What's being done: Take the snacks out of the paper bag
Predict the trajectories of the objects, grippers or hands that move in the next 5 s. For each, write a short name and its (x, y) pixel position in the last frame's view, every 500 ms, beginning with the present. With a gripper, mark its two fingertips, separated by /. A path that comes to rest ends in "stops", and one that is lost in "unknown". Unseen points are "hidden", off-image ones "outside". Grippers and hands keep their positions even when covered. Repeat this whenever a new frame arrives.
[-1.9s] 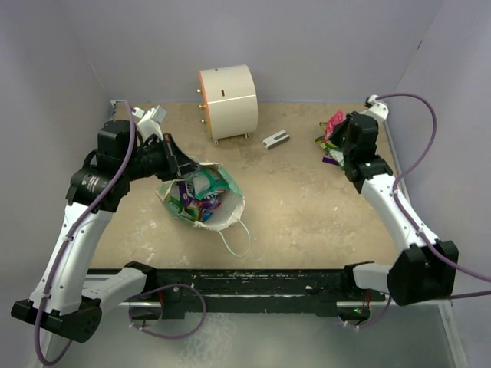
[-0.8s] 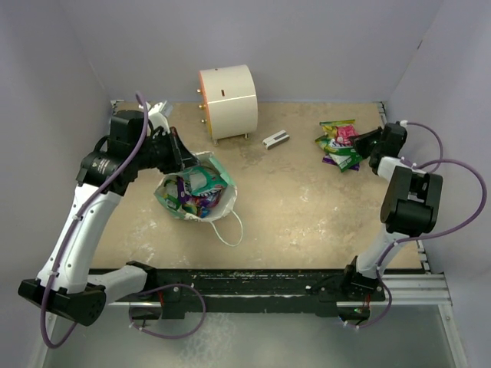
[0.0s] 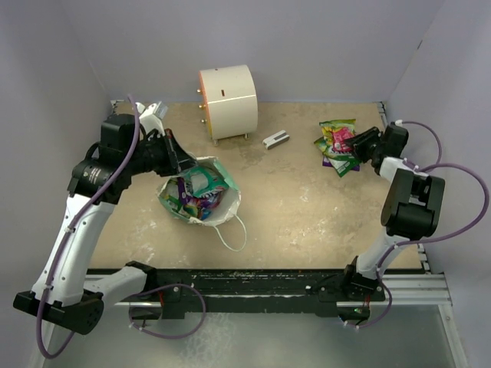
teal snack packet: (206, 182) (209, 182) (209, 183) (210, 185) (209, 186) hidden hidden (218, 177) (208, 181) (215, 186) (231, 190)
purple berry snack packet: (196, 198) (197, 198) (197, 198) (198, 199) (196, 201) (195, 202) hidden (199, 193) (201, 196) (202, 194) (203, 189)
yellow-green snack packet: (180, 202) (182, 205) (182, 205) (181, 205) (183, 208) (185, 209) (186, 207) (192, 202) (194, 200) stops
blue candy packet: (203, 213) (205, 215) (205, 215) (205, 215) hidden (204, 218) (203, 215) (206, 210) (208, 207) stops
robot's left gripper: (198, 163)/(198, 163) (200, 164)/(200, 164) (209, 172)/(209, 172) (211, 178)/(211, 178) (210, 174)/(210, 174) (211, 169)/(211, 169) (208, 169)/(208, 169) (206, 169)/(206, 169) stops
robot's right gripper: (345, 141)/(348, 148) (347, 147)/(358, 160) (274, 169)/(288, 171) (232, 199)/(243, 182) (202, 212)/(210, 197) (194, 196)/(208, 182) (190, 186)/(210, 173) (203, 177)/(206, 176) (207, 182)/(207, 182) (213, 192)/(213, 192) (228, 194)/(228, 194)

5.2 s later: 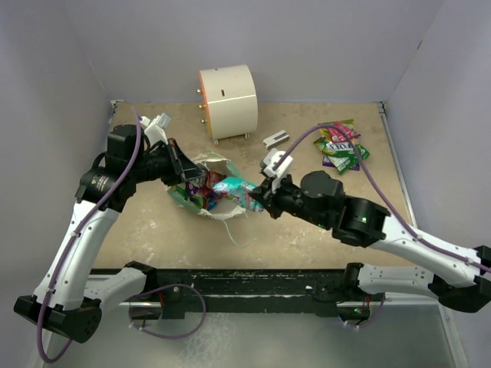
green patterned paper bag: (208, 187) (210, 187) (209, 187) (210, 187) (213, 188) (217, 191) (218, 195) (218, 199) (219, 201) (218, 200) (220, 197)
teal snack packet: (239, 192) (287, 157) hidden (338, 189) stops
purple berry snack packet: (204, 187) (206, 186) (206, 186) (207, 186) (210, 186) (214, 192) (217, 197) hidden hidden hidden hidden
yellow-green snack packet: (193, 197) (194, 197) (193, 197) (195, 197) (198, 200) (201, 205) (202, 208) hidden hidden hidden hidden
blue candy packet: (210, 203) (210, 202) (210, 202) (210, 203) (211, 204) (213, 207) hidden hidden hidden hidden (213, 215)
robot's left gripper: (205, 172)/(205, 172) (206, 172)/(206, 172) (207, 171)/(207, 171) (208, 173)/(208, 173) (212, 182)/(212, 182) (215, 196)/(215, 196) (217, 188)/(217, 188) (227, 204)/(227, 204) (226, 198)/(226, 198) stops
robot's right gripper: (250, 190)/(250, 190) (333, 150)/(333, 150) (349, 176)/(349, 176) (325, 188)/(329, 188) (308, 164)/(325, 164) (226, 212)/(230, 203) (211, 217)/(213, 213) (210, 225)/(215, 216) (204, 214)/(216, 199) (198, 197)/(214, 182) (192, 186)/(203, 176)

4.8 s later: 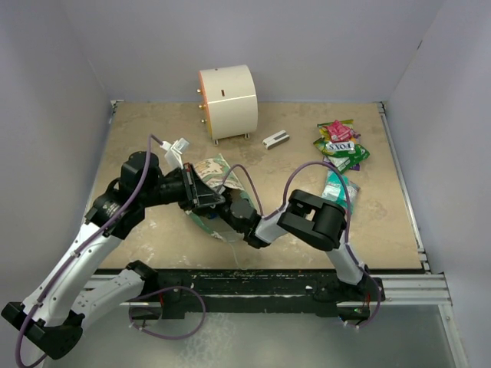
purple berry snack packet: hidden hidden hidden (221, 210) (246, 219) (264, 218) hidden hidden hidden hidden (344, 180)
robot's left gripper: (224, 199)/(224, 199) (221, 197)/(221, 197) (218, 191)/(218, 191) (216, 184)/(216, 184) (216, 176)/(216, 176) (209, 173)/(209, 173) (211, 171)/(211, 171) (213, 174)/(213, 174) (213, 175)/(213, 175) (210, 177)/(210, 177) (210, 179)/(210, 179)
robot's right gripper: (192, 194)/(207, 177) (202, 184)/(203, 184) (205, 195)/(205, 195) (218, 203)/(218, 203) (238, 229)/(238, 229) (291, 173)/(291, 173) (350, 159)/(350, 159) (340, 170)/(340, 170) (326, 172)/(326, 172) (320, 161)/(336, 156) (256, 199)/(263, 184)

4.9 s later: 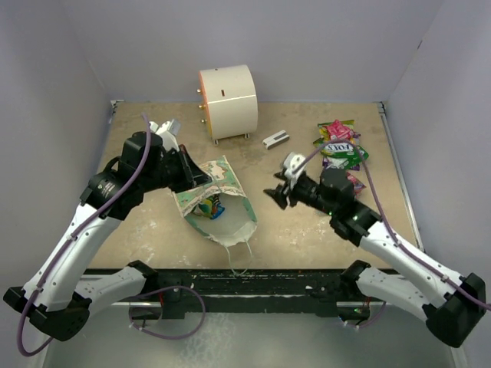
green patterned paper bag: (216, 201) (215, 201) (214, 201) (210, 207) (216, 193) (215, 194) (215, 191) (212, 201) (209, 209) stops
yellow-green snack packet: (206, 205) (207, 206) hidden hidden hidden hidden hidden (217, 210) (219, 216) (222, 216) (230, 215)
blue candy packet: (216, 210) (217, 209) hidden hidden hidden hidden hidden (222, 219) (222, 227) (218, 226) (214, 222)
robot's left gripper: (210, 179)/(210, 179) (211, 181)/(211, 181) (214, 184)/(214, 184) (218, 187)/(218, 187) (215, 189)/(215, 189) (215, 189)/(215, 189) (215, 187)/(215, 187) (216, 180)/(216, 180) (213, 175)/(213, 175) (212, 172)/(212, 172) (211, 171)/(211, 171)
robot's right gripper: (264, 189)/(273, 175) (213, 229)/(215, 219) (198, 218)/(203, 202) (187, 220)/(197, 198) (201, 199)/(210, 186) (196, 198)/(205, 183) (203, 191)/(203, 191) (211, 209)/(211, 209) (224, 217)/(224, 217) (231, 214)/(231, 214) (234, 204)/(234, 204)

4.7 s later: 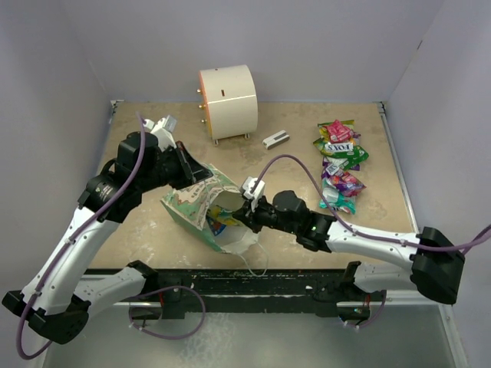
green patterned paper bag: (209, 210) (209, 208) (209, 207) (210, 206) (212, 201) (212, 199) (209, 202) (207, 205) (211, 207) (213, 209) (212, 215)
yellow-green snack packet: (224, 215) (234, 215) (244, 210) (259, 192) hidden hidden hidden (345, 171) (336, 175) (328, 178) (326, 178)
blue candy packet: (216, 225) (213, 220) (211, 215) (212, 213) (213, 211) (213, 210) (210, 210) (206, 210) (210, 214) (213, 218) (208, 221)
robot's left gripper: (211, 173)/(211, 173) (209, 170)/(209, 170) (202, 170)/(202, 170) (198, 170)/(198, 170) (198, 168)/(198, 168) (202, 164)/(202, 164) (211, 160)/(211, 160) (208, 163)/(208, 163) (212, 164)/(212, 164) (215, 179)/(215, 179) (205, 193)/(205, 193)
robot's right gripper: (233, 214)/(233, 214) (237, 204)/(237, 204) (242, 205)/(242, 205) (260, 188)/(260, 188) (300, 152)/(300, 152) (345, 129)/(345, 129) (357, 151)/(357, 151) (340, 163)/(340, 163) (324, 171)/(324, 171) (314, 178)/(316, 178) (304, 175)/(320, 175)

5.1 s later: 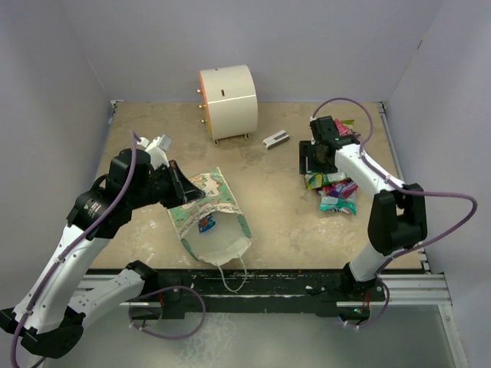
green patterned paper bag: (210, 218) (209, 219) (209, 219) (205, 218) (203, 216) (208, 210) (208, 209) (208, 209) (208, 208) (205, 204) (203, 202)
yellow-green snack packet: (324, 176) (306, 166) stops
robot's left gripper: (204, 193)/(204, 193) (204, 195)/(204, 195) (206, 196)/(206, 196) (203, 201)/(203, 201) (212, 189)/(212, 189) (223, 183)/(223, 183) (225, 183)/(225, 183) (226, 185)/(226, 185) (229, 185)/(229, 185) (230, 185)/(230, 185) (227, 188)/(227, 188)
robot's right gripper: (304, 172)/(323, 172) (300, 166)/(326, 164) (263, 177)/(283, 164) (230, 240)/(229, 215) (228, 249)/(230, 230) (228, 248)/(228, 230) (216, 228)/(215, 211) (206, 213)/(214, 194) (201, 210)/(215, 192) (197, 208)/(210, 193) (204, 202)/(205, 201)

